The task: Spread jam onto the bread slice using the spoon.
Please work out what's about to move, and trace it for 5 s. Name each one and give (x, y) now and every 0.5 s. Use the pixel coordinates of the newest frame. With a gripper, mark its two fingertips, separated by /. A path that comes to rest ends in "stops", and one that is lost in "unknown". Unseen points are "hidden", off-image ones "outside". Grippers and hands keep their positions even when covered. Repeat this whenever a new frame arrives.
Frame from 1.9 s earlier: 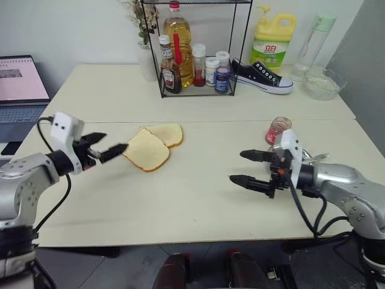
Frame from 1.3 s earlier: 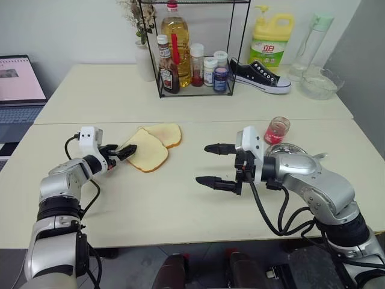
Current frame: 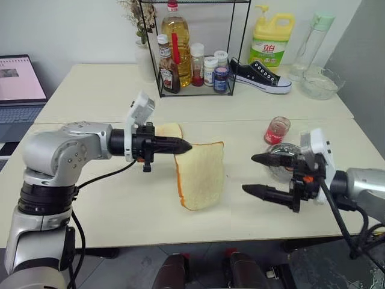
metal spoon: (304, 162) (306, 162) (309, 163) (313, 165) (310, 164) (308, 163) (306, 162) (306, 162) (312, 143) (309, 120) (295, 111)
left gripper: (191, 145)/(192, 148) (194, 155)/(195, 157) (196, 154)/(197, 157) (196, 128)/(203, 152) (249, 137)/(254, 169) (255, 141)/(262, 172) (245, 139)/(254, 169) (240, 137)/(250, 166) (232, 125)/(243, 153) (227, 117)/(239, 143) (228, 116)/(241, 142)
right gripper: (251, 158)/(242, 187) (248, 168)/(239, 197) (247, 172)/(237, 200) (298, 154)/(276, 171) (344, 159)/(325, 158) (331, 150)/(328, 152) (319, 146)/(315, 148) (317, 146)/(314, 148) (328, 121)/(325, 124) (323, 94)/(320, 97) (301, 83)/(298, 86)

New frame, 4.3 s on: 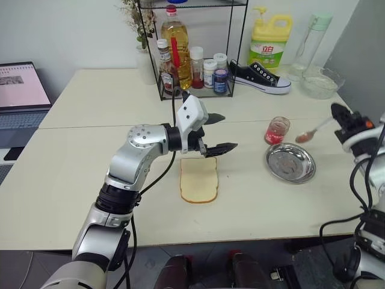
metal spoon: (316, 129) (299, 107) (288, 118) (287, 119) (287, 121) (289, 118) (297, 110) (305, 102) (231, 125) (200, 153) (196, 160)
left gripper: (226, 117)/(238, 144) (228, 116)/(241, 141) (229, 116)/(242, 142) (227, 115)/(241, 142) (225, 115)/(240, 142) (225, 115)/(239, 141) (224, 115)/(237, 141) (223, 114)/(236, 141) (175, 164)/(191, 188) (154, 182)/(173, 204) (154, 182)/(174, 203)
right gripper: (334, 104)/(331, 107) (307, 79)/(304, 82) (292, 90)/(289, 93) (292, 94)/(289, 97) (291, 99)/(288, 101) (298, 97)/(295, 100) (312, 89)/(309, 92) (327, 81)/(323, 84) (232, 94)/(230, 97) (188, 132)/(186, 135) (181, 142)/(180, 145)

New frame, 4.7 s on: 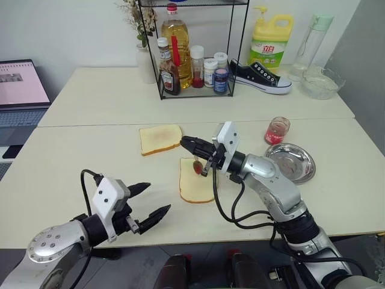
metal spoon: (196, 158) (196, 162) (198, 164) (199, 161) (203, 153) (204, 154) (203, 164) (204, 167) (208, 165) (204, 162) (211, 164)
left gripper: (152, 184)/(171, 205) (156, 181)/(175, 202) (159, 178)/(178, 199) (158, 176)/(177, 198) (158, 175)/(177, 197) stops
right gripper: (181, 138)/(180, 142) (181, 144)/(180, 147) (183, 146)/(181, 149) (185, 143)/(184, 147) (191, 132)/(189, 135) (197, 130)/(195, 133) (200, 141)/(199, 143) (203, 143)/(201, 145) (208, 142)/(207, 144) (204, 140)/(203, 142) (213, 142)/(212, 144)

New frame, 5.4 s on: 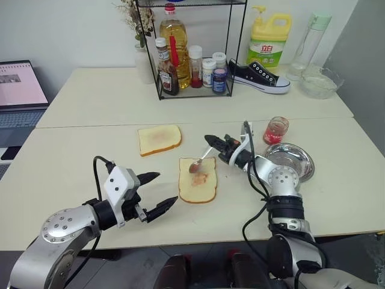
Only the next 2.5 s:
metal spoon: (202, 158) (205, 165) (230, 158) (280, 138) (313, 158) (310, 160)
left gripper: (161, 173)/(179, 196) (160, 174)/(179, 197) (174, 164)/(190, 189) (208, 144)/(217, 175) (245, 160)/(248, 191) (244, 161)/(246, 192)
right gripper: (205, 135)/(204, 138) (207, 143)/(206, 145) (237, 135)/(235, 138) (298, 115)/(295, 117) (333, 141)/(330, 144) (327, 144)/(323, 147)

